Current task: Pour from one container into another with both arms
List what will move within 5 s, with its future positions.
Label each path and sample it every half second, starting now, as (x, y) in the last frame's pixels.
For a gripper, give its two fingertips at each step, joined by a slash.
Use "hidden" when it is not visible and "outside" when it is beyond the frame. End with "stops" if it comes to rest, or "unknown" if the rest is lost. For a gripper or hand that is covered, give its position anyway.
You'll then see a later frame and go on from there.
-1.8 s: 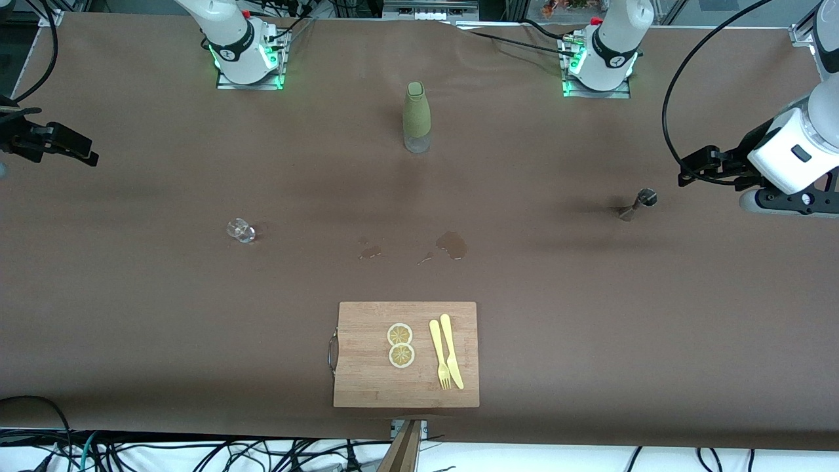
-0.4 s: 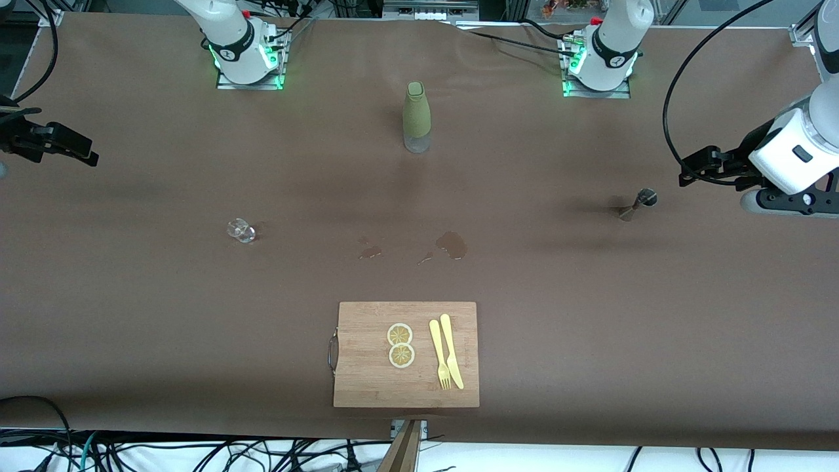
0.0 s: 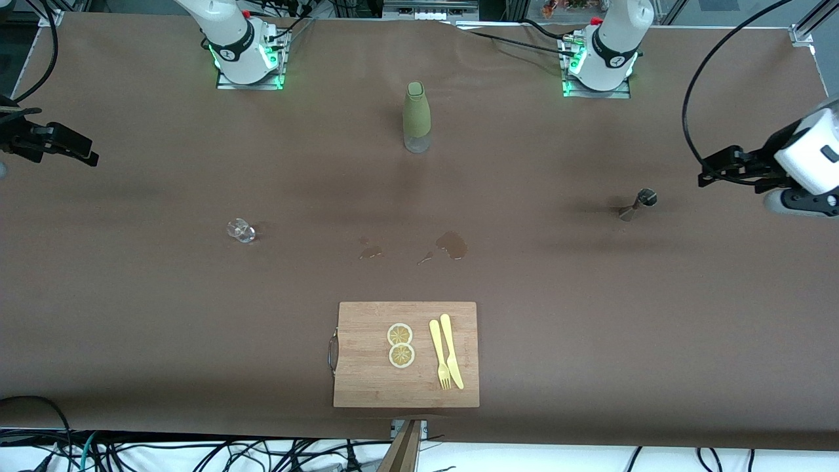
robot's left gripper: (701, 181)/(753, 186) (737, 174)/(786, 192) (759, 163)/(790, 193) (752, 157)/(767, 196) (720, 168)/(725, 207) (683, 178)/(687, 213) (644, 189)/(647, 222) (639, 195)/(641, 227) (637, 197)/(638, 229) (633, 197)/(633, 225) (633, 197)/(633, 222)
robot's right gripper: (41, 157)/(93, 161) (41, 157)/(93, 161) (41, 158)/(93, 161) (46, 184)/(89, 164) (80, 211)/(103, 178) (142, 225)/(150, 189) (189, 247)/(192, 211) (223, 250)/(226, 217) (248, 249)/(250, 217) (257, 248)/(258, 217) (263, 239)/(263, 228)

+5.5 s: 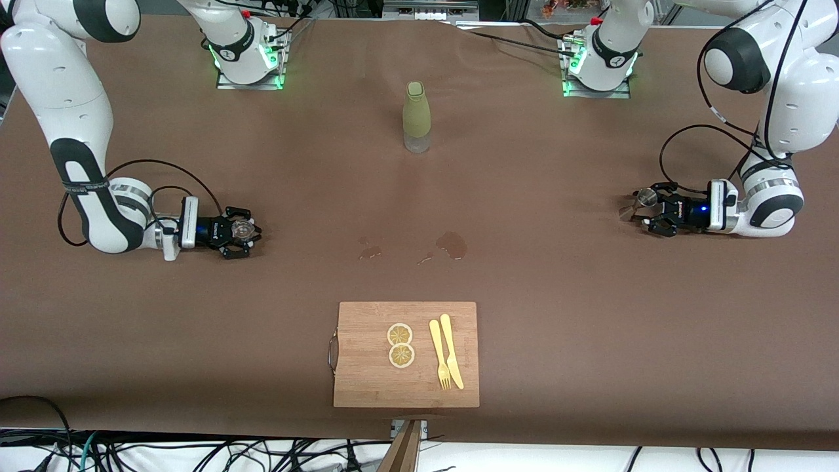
small clear glass: (244, 231) (243, 231) (259, 227) (304, 232) (337, 230) (356, 218) (365, 210) (368, 205) (367, 202) stops
metal jigger: (638, 205) (638, 205) (630, 206) (565, 224) (486, 237) (435, 233) (406, 223) (392, 216) (388, 215) stops
robot's left gripper: (633, 195)/(632, 217) (632, 201)/(631, 208) (627, 202)/(626, 209) (564, 226)/(563, 233) (478, 238)/(477, 246) (429, 231)/(429, 238) (398, 219)/(398, 227) (387, 214)/(386, 221) stops
robot's right gripper: (265, 237)/(265, 231) (262, 238)/(262, 231) (281, 230)/(281, 223) (323, 242)/(324, 234) (362, 239)/(364, 232) (372, 231)/(373, 224) (382, 220)/(383, 213) (380, 217)/(380, 210) (371, 205)/(372, 198) stops

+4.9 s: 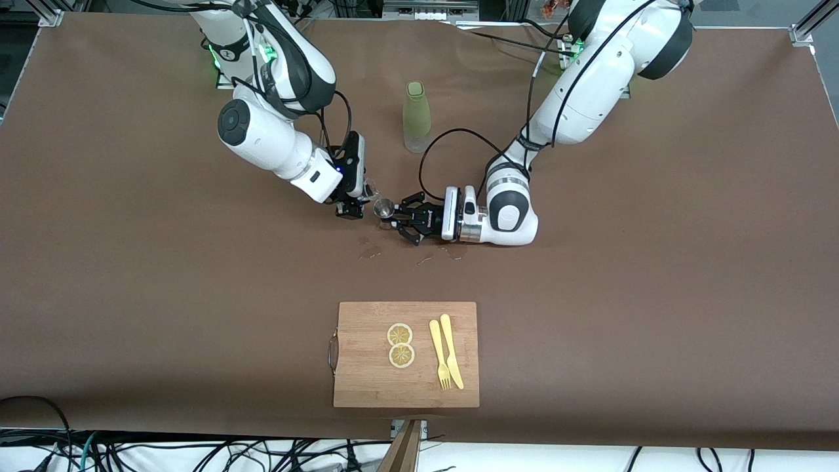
small clear glass: (366, 198) (366, 199) (365, 200) (364, 202) (362, 202) (346, 203) (324, 205) (274, 205) (231, 206) (230, 211) (232, 216)
metal jigger: (385, 214) (384, 215) (384, 215) (384, 215) (385, 216) (395, 224) (409, 233) (470, 230) (535, 226) (600, 217) (632, 210)
robot's left gripper: (381, 212)/(381, 219) (381, 213)/(380, 220) (381, 213)/(380, 221) (381, 213)/(380, 221) (381, 214)/(380, 221) (385, 221)/(384, 228) (403, 234)/(403, 242) (455, 233)/(454, 240) (533, 227)/(533, 234) (596, 215)/(597, 222) (626, 210)/(627, 217)
robot's right gripper: (368, 205)/(369, 199) (365, 207)/(365, 201) (363, 208)/(364, 202) (363, 210)/(364, 203) (365, 211)/(366, 204) (368, 212)/(370, 205) (342, 215)/(343, 208) (284, 212)/(284, 205) (254, 212)/(254, 206) (254, 213)/(254, 208) (254, 221)/(254, 216)

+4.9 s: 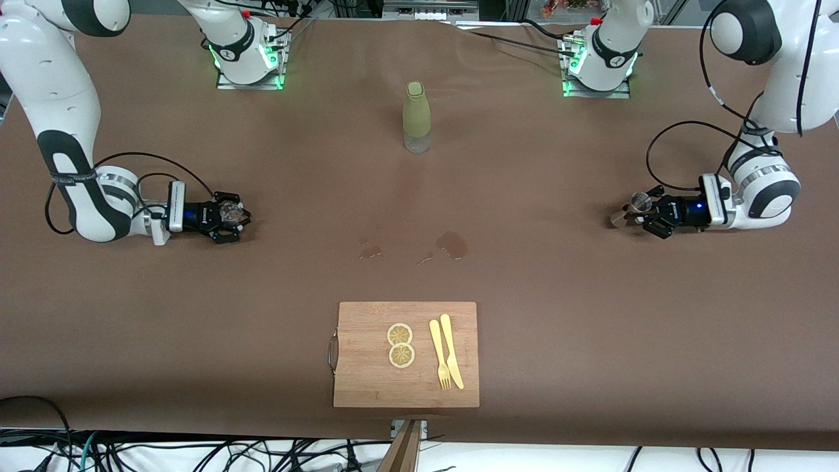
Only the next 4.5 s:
robot's left gripper: (624, 210)/(625, 217) (626, 215)/(627, 222) (625, 215)/(626, 223) (654, 202)/(654, 232) (700, 200)/(697, 236) (685, 222)/(699, 248) (695, 221)/(725, 249) (717, 196)/(763, 211) (676, 180)/(727, 189) (682, 177)/(733, 184)
robot's right gripper: (254, 220)/(254, 214) (251, 232)/(251, 216) (213, 246)/(217, 214) (169, 243)/(177, 208) (130, 228)/(145, 194) (93, 196)/(121, 168) (78, 174)/(123, 164) (44, 146)/(97, 144) (20, 141)/(76, 141) (38, 146)/(91, 146)

